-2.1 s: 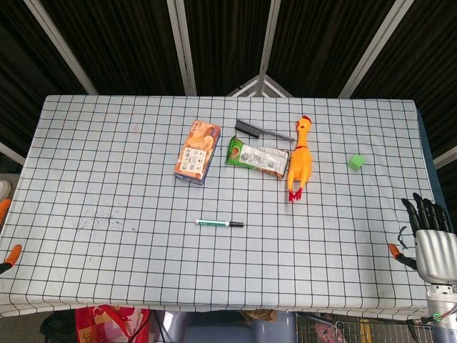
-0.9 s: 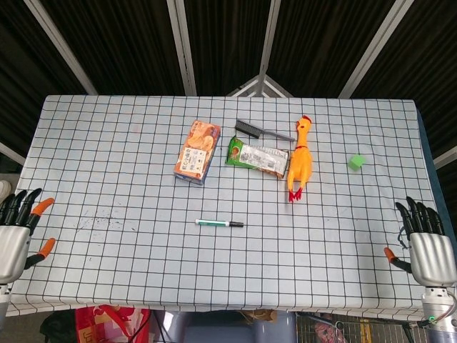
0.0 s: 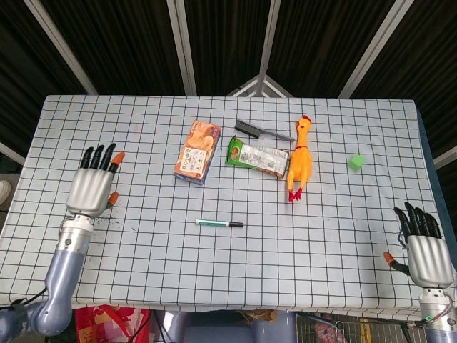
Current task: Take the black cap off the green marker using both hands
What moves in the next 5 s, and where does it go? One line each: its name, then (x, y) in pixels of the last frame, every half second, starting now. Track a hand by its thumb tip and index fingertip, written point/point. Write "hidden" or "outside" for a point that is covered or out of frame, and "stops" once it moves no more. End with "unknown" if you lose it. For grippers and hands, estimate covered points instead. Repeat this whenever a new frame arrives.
left robot hand: (116, 194)/(123, 154) (156, 184)/(164, 149) (194, 193)/(199, 165) (198, 214)/(205, 187) (200, 228)/(208, 203) (205, 230)/(212, 209) (212, 229)/(218, 213) (212, 228)/(218, 215) (212, 228)/(217, 218) (212, 229)/(216, 220) (209, 227)/(213, 219)
right robot hand: (386, 253)/(396, 209) (374, 252)/(381, 209) (375, 252)/(382, 208) (376, 244)/(383, 200) (373, 237)/(380, 193) (374, 238)/(381, 194) (378, 241)/(386, 198) (379, 242)/(387, 199) stops

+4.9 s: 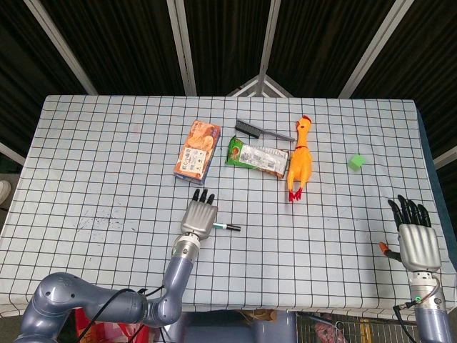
green marker: (211, 225) (208, 222) (206, 210) (204, 197) (211, 198) (210, 198) (211, 197) (216, 198) (222, 198) stops
black marker cap: (233, 228) (232, 224) (231, 212) (231, 199) (238, 200) (237, 201) (237, 200) (242, 201) (249, 201) stops
left robot hand: (209, 228)/(214, 219) (207, 225)/(211, 217) (204, 214)/(208, 206) (202, 201)/(205, 193) (208, 202)/(211, 194) (208, 202)/(211, 194) (208, 201)/(211, 193) (213, 202)/(216, 193) (219, 202)/(222, 194) stops
right robot hand: (381, 244)/(390, 201) (379, 242)/(387, 199) (362, 237)/(367, 197) (325, 226)/(325, 193) (281, 218)/(280, 191) (265, 213)/(264, 190) (266, 211)/(266, 190) (257, 212)/(257, 191) (250, 213)/(251, 193) stops

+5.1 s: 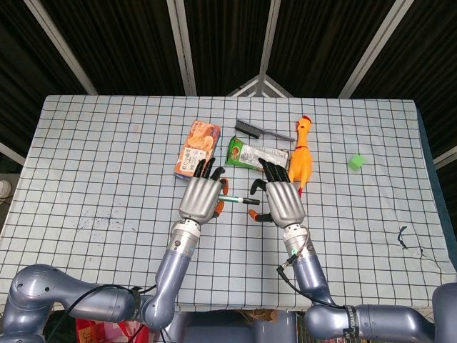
right robot hand: (250, 211)/(252, 194) (249, 209)/(254, 197) (251, 207)/(255, 196) (252, 205)/(256, 197) (253, 204)/(258, 197) (254, 204)/(258, 198) (255, 202)/(260, 198) (256, 200)/(261, 198) (257, 200)/(261, 196) (258, 199)/(261, 195) (260, 199)/(262, 185)

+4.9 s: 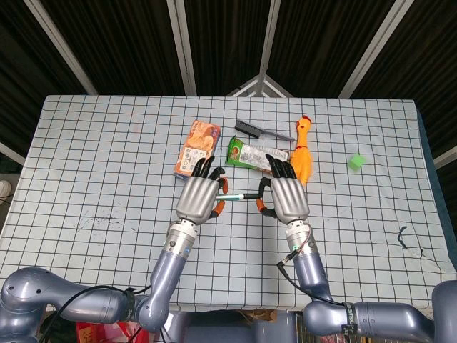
green marker: (225, 197) (218, 198) (221, 195) (224, 191) (223, 190) (221, 188) (218, 188) (217, 188) (218, 188) (220, 189) (224, 189)
black marker cap: (252, 196) (245, 202) (248, 198) (251, 194) (250, 194) (248, 191) (245, 191) (244, 191) (246, 191) (247, 192) (251, 194)
left robot hand: (222, 201)/(225, 192) (216, 202)/(219, 193) (219, 199)/(222, 190) (221, 195)/(224, 186) (220, 194)/(223, 185) (217, 191)/(221, 183) (215, 191)/(218, 183) (215, 191)/(217, 183) (216, 191)/(219, 183) (217, 192)/(221, 184) (221, 193)/(225, 184)
right robot hand: (258, 199)/(261, 196) (263, 198)/(266, 156) (261, 202)/(263, 161) (255, 204)/(256, 167) (253, 202)/(252, 178) (259, 201)/(259, 180) (260, 201)/(260, 182) (260, 201)/(260, 188) (258, 201)/(259, 189) stops

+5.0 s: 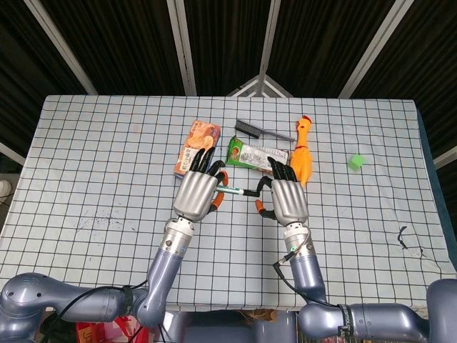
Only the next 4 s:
green marker: (224, 189) (226, 190) (229, 190) (231, 190) (233, 191) (230, 190) (221, 191) (195, 205) (186, 212)
black marker cap: (251, 194) (253, 194) (256, 194) (258, 195) (259, 196) (266, 197) (275, 200) (284, 211) (281, 210)
left robot hand: (221, 193)/(225, 184) (223, 193)/(227, 185) (226, 193)/(229, 185) (227, 193)/(231, 186) (228, 193)/(232, 186) (224, 192)/(228, 185) (215, 194)/(218, 186) (189, 208)/(191, 200) (178, 214)/(182, 184)
right robot hand: (257, 200)/(258, 192) (257, 200)/(258, 192) (258, 199)/(259, 192) (258, 200)/(260, 192) (260, 200)/(262, 193) (267, 201)/(268, 193) (276, 204)/(277, 197) (285, 214)/(286, 208) (287, 226)/(294, 188)

